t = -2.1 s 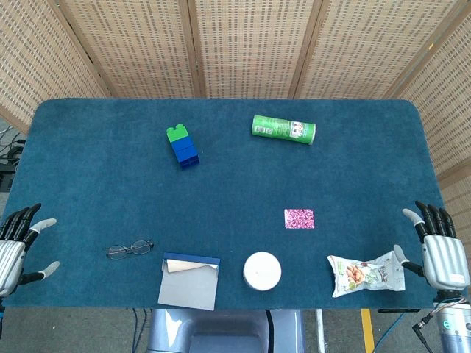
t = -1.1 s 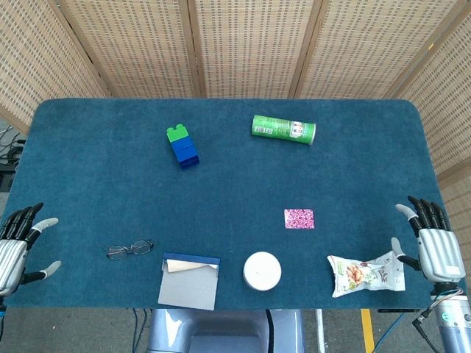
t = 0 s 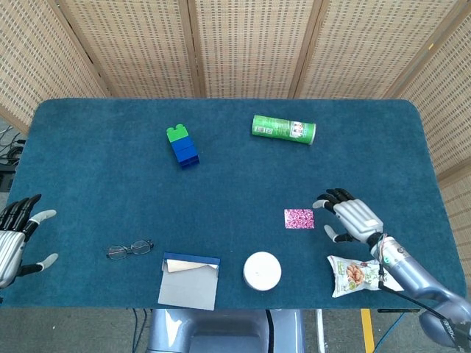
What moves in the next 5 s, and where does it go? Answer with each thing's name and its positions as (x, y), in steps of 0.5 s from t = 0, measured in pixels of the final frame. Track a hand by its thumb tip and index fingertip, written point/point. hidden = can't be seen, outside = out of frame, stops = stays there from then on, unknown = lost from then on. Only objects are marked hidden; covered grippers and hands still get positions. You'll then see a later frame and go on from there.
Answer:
pink patterned playing card: (299, 218) (299, 218) (299, 218) (299, 218) (313, 212) (326, 206) (332, 202) stops
right robot hand: (326, 227)/(313, 206) (311, 233)/(300, 215) (305, 237)/(294, 220) (306, 238)/(296, 221) (318, 232)/(309, 217) (331, 226)/(322, 211) (338, 217)/(331, 202) (325, 227)/(317, 212) (313, 234)/(303, 219) (313, 225)/(303, 210) (312, 221)/(302, 206)

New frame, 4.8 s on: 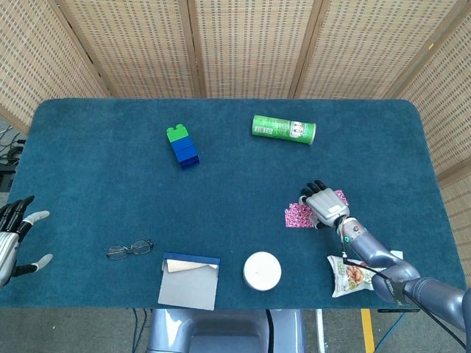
pink patterned playing card: (304, 211) (304, 211) (304, 211) (305, 204) (300, 196) stops
right robot hand: (311, 218)/(301, 202) (313, 226)/(303, 211) (316, 230)/(305, 217) (316, 223)/(305, 210) (310, 216)/(300, 201) (311, 218)/(303, 196) (316, 219)/(308, 193) (311, 221)/(305, 197) (301, 229)/(295, 204) (303, 229)/(297, 205) (305, 229)/(300, 207)

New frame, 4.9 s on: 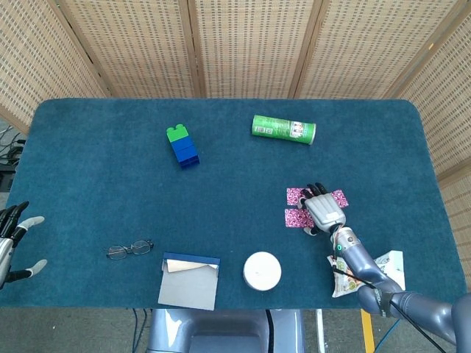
pink patterned playing card: (299, 218) (299, 218) (299, 218) (299, 218) (299, 218) (299, 217) (301, 213) (315, 201) (329, 199) (333, 199) (333, 200)
right robot hand: (305, 229)/(300, 207) (305, 229)/(300, 207) (305, 229)/(300, 207) (305, 229)/(300, 207) (305, 229)/(300, 207) (305, 228)/(300, 207) (307, 224)/(302, 202) (321, 213)/(317, 190) (335, 210)/(331, 188) (339, 210)/(333, 184) (335, 209)/(328, 179)

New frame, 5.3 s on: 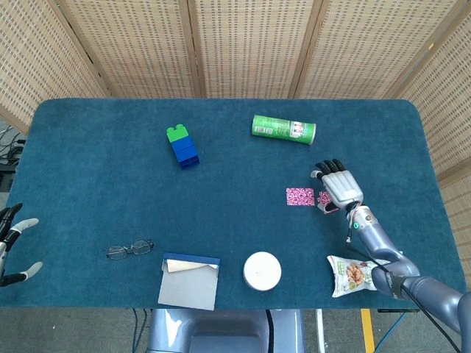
right robot hand: (319, 205)/(312, 176) (305, 206)/(299, 178) (308, 208)/(303, 180) (310, 208)/(306, 180) (311, 205)/(306, 178) (310, 205)/(305, 180) (308, 205)/(304, 182) stops

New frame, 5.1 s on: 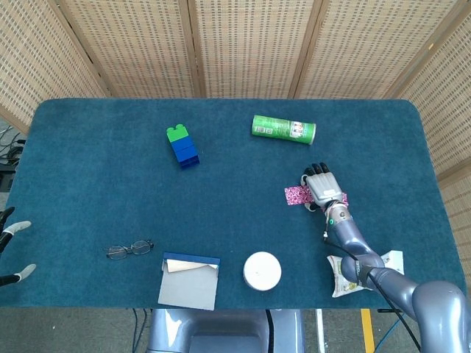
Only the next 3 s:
pink patterned playing card: (300, 195) (300, 195) (304, 194) (319, 195) (329, 197) stops
right robot hand: (305, 204)/(302, 184) (305, 204)/(302, 184) (311, 203)/(307, 183) (326, 205)/(323, 184) (338, 207)/(334, 185) (343, 208)/(339, 183) (344, 207)/(339, 177)

